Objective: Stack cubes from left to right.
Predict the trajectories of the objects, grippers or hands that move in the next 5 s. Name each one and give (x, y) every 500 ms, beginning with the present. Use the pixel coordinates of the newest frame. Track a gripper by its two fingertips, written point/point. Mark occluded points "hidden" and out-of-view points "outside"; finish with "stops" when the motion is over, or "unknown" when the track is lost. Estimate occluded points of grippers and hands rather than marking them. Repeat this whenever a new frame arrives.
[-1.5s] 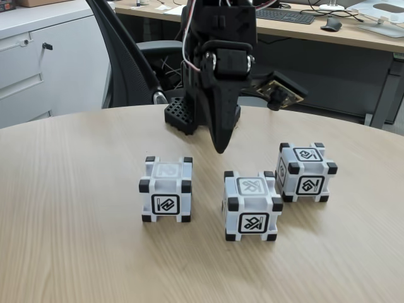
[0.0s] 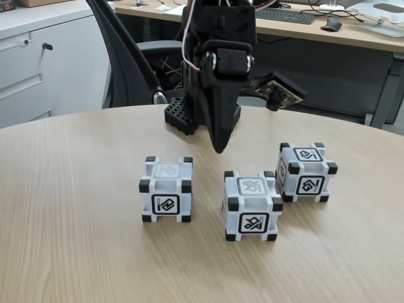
white cube with diamond-shaped symbol: (306, 172) (306, 172) (306, 172) (306, 172) (306, 172) (306, 172) (306, 172) (306, 172) (306, 172) (306, 171) (311, 163)
gripper: (223, 155)/(223, 155) (226, 122)/(226, 122) (237, 126)/(237, 126) (229, 125)/(229, 125) (229, 135)/(229, 135) (256, 133)/(256, 133) (293, 124)/(301, 133) (293, 117)/(338, 171) (289, 140)/(327, 209) (291, 161)/(306, 187) (296, 156)/(312, 180)

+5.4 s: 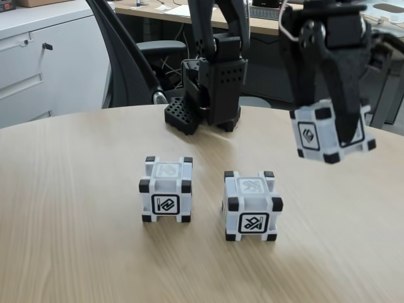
white cube with diamond-shaped symbol: (332, 130) (255, 131) (193, 127) (159, 130) (167, 141) (167, 143) (168, 148) stops
gripper: (312, 131)/(338, 143) (244, 136)/(254, 147) (158, 131)/(145, 142) (168, 123)/(152, 138) (172, 134)/(157, 157) (173, 136)/(157, 160) (173, 129)/(138, 181) (210, 129)/(201, 191) (237, 130)/(241, 193) (241, 167)/(253, 240) (236, 194)/(241, 256)

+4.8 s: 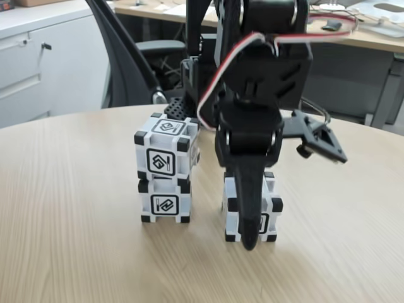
white cube with cross-shaped symbol: (251, 206) (253, 201) (267, 154) (248, 78) (188, 66) (184, 75) (182, 85) (179, 95) (177, 105) (180, 107) (179, 107)
gripper: (236, 177)/(245, 255) (238, 203)/(241, 241) (254, 178)/(265, 202) (246, 100)/(263, 79) (163, 95)/(151, 76) (182, 97)/(169, 102) (181, 97)/(169, 103) (181, 110)/(171, 124) (180, 109)/(171, 129) (181, 105)/(172, 129) (181, 52)/(180, 17)

